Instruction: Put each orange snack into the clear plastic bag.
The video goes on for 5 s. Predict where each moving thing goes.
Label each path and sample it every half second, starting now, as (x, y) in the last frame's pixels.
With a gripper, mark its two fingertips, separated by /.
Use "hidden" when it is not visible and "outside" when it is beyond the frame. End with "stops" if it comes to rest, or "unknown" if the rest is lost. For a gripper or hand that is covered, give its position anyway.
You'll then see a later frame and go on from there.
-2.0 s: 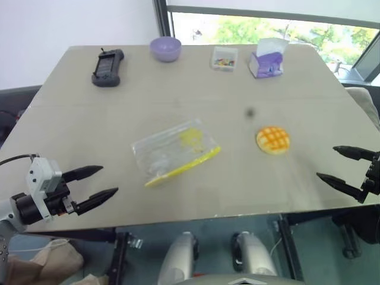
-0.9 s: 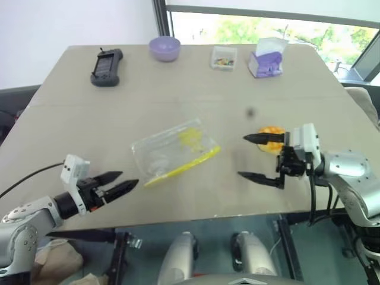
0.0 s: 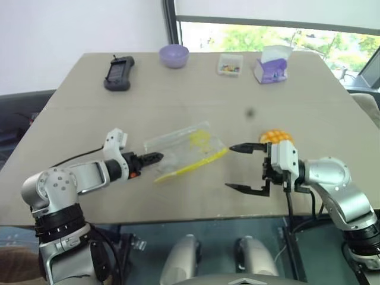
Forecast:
clear plastic bag with yellow zip: (185, 152) (196, 148) (201, 146) (204, 146) (212, 144) (214, 138) (215, 129) (216, 120) (208, 129) (201, 121) (201, 121)
left gripper: (160, 159)/(164, 155) (162, 162)/(166, 159) (166, 159)/(173, 154) (172, 157)/(184, 145) (179, 153)/(183, 149) (182, 143)/(188, 141) (186, 129)/(191, 126) (191, 113)/(194, 110) (176, 119)/(180, 120) (190, 116)/(199, 131) (187, 123)/(197, 138)
right gripper: (229, 148)/(224, 184) (230, 144)/(223, 174) (227, 138)/(219, 167) (230, 132)/(221, 162) (230, 130)/(220, 160) (232, 129)/(221, 159) (230, 130)/(222, 153) (227, 129)/(221, 145) (234, 122)/(232, 125) (227, 118)/(225, 119) (226, 116)/(224, 118)

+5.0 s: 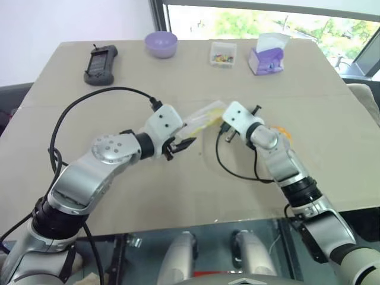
clear plastic bag with yellow zip: (201, 121) (201, 122) (202, 121) (198, 111) (200, 112) (202, 114) (205, 116) (205, 116) (203, 122) (204, 121) (205, 118)
left gripper: (187, 123)/(197, 138) (188, 122)/(201, 138) (194, 131)/(195, 133) (182, 122)/(185, 125) (186, 121)/(188, 123) (187, 121)/(189, 123) (188, 122)/(190, 123) (189, 125)/(191, 127) (191, 131)/(192, 134) (192, 125)/(194, 128) (192, 122)/(194, 125)
right gripper: (226, 116)/(224, 118) (224, 118)/(223, 119) (224, 118)/(222, 120) (229, 112)/(223, 121) (210, 115)/(207, 118) (205, 118)/(203, 121) (202, 120)/(200, 122) (202, 122)/(201, 124) (204, 123)/(202, 125) (211, 122)/(209, 124) (213, 118)/(211, 121)

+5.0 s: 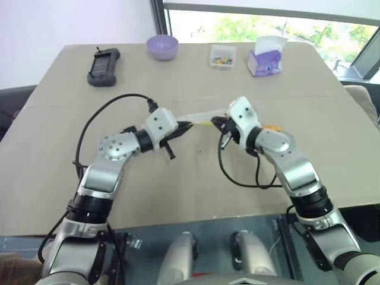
left gripper: (192, 122)/(194, 125) (192, 122)/(194, 125) (192, 122)/(194, 125) (192, 124)/(194, 126) (192, 125)/(194, 127) (192, 125)/(194, 127) (192, 126)/(194, 128) (195, 133)/(197, 136) (193, 131)/(194, 134) (189, 126)/(191, 128) (189, 120)/(191, 123)
right gripper: (213, 118)/(211, 121) (210, 121)/(208, 123) (210, 118)/(208, 120) (212, 115)/(207, 123) (215, 113)/(206, 127) (218, 111)/(207, 127) (219, 111)/(209, 126) (224, 119)/(218, 132) (235, 117)/(226, 131) (239, 109)/(226, 130) (232, 117)/(226, 127)

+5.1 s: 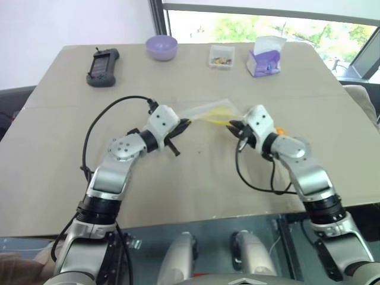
clear plastic bag with yellow zip: (210, 113) (210, 118) (208, 120) (209, 120) (208, 115) (207, 112) (208, 112) (206, 113) (203, 117) (202, 121) (209, 125)
round orange waffle snack: (273, 139) (273, 139) (271, 139) (270, 139) (271, 139) (272, 139) (261, 130) (248, 124) (241, 124) (234, 127) (230, 131)
left gripper: (189, 119)/(191, 122) (195, 126)/(197, 129) (197, 129)/(198, 131) (192, 125)/(194, 128) (188, 121)/(190, 123) (186, 118)/(188, 120) (187, 117)/(189, 119) (189, 123)/(190, 125) (189, 134)/(190, 136) (191, 141)/(192, 144) (198, 138)/(199, 140)
right gripper: (229, 121)/(226, 126) (223, 118)/(221, 121) (221, 125)/(218, 128) (228, 116)/(219, 136) (259, 120)/(242, 138) (280, 129)/(258, 140) (269, 125)/(252, 134) (255, 120)/(242, 128) (247, 119)/(235, 127) (239, 120)/(228, 129) (235, 125)/(225, 136)

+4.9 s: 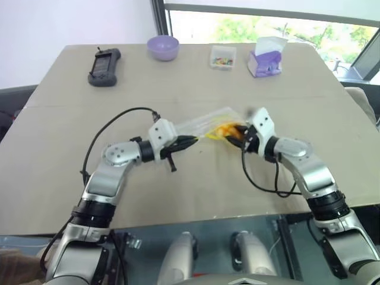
clear plastic bag with yellow zip: (209, 125) (210, 125) (211, 122) (219, 120) (216, 119) (217, 120) (215, 113) (206, 106) (205, 104) (205, 104) (228, 97)
round orange waffle snack: (230, 132) (230, 127) (230, 118) (231, 123) (229, 115) (231, 117) (233, 116) (220, 117) (220, 117) (220, 117) (246, 94)
left gripper: (197, 137)/(198, 140) (199, 140)/(201, 142) (199, 137)/(201, 140) (207, 118)/(208, 121) (205, 128)/(205, 131) (209, 124)/(210, 127) (199, 105)/(200, 107) (197, 95)/(199, 98) (199, 93)/(200, 96) (199, 94)/(201, 96) (205, 97)/(207, 99)
right gripper: (235, 126)/(225, 137) (235, 122)/(224, 131) (239, 118)/(228, 126) (239, 119)/(229, 128) (239, 116)/(226, 123) (241, 115)/(229, 127) (249, 104)/(232, 122) (254, 117)/(242, 136) (244, 122)/(237, 132) (238, 126)/(236, 128) (266, 80)/(264, 83)

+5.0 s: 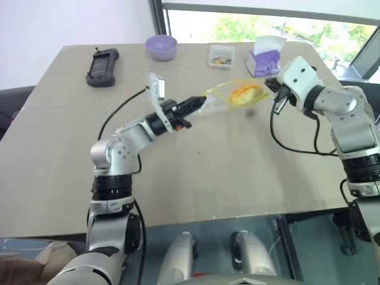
clear plastic bag with yellow zip: (228, 97) (230, 117) (231, 107) (208, 113) (200, 117) (200, 116) (200, 113) (220, 112) (228, 111) (225, 110) (221, 124)
round orange waffle snack: (246, 94) (249, 110) (249, 102) (220, 126) (217, 126) (217, 125) (216, 124) (235, 112) (242, 112) (240, 112) (235, 126)
left gripper: (205, 97)/(207, 99) (212, 114)/(213, 116) (207, 101)/(208, 103) (206, 117)/(207, 119) (195, 116)/(196, 118) (194, 113)/(195, 116) (195, 110)/(196, 113) (199, 110)/(200, 112) (206, 101)/(208, 103) (203, 98)/(205, 101) (202, 126)/(204, 129)
right gripper: (266, 80)/(264, 83) (270, 96)/(268, 99) (271, 85)/(270, 88) (265, 107)/(263, 110) (252, 114)/(246, 126) (240, 128)/(232, 142) (234, 130)/(231, 135) (255, 104)/(254, 107) (264, 106)/(263, 110) (263, 99)/(260, 104) (260, 135)/(256, 146)

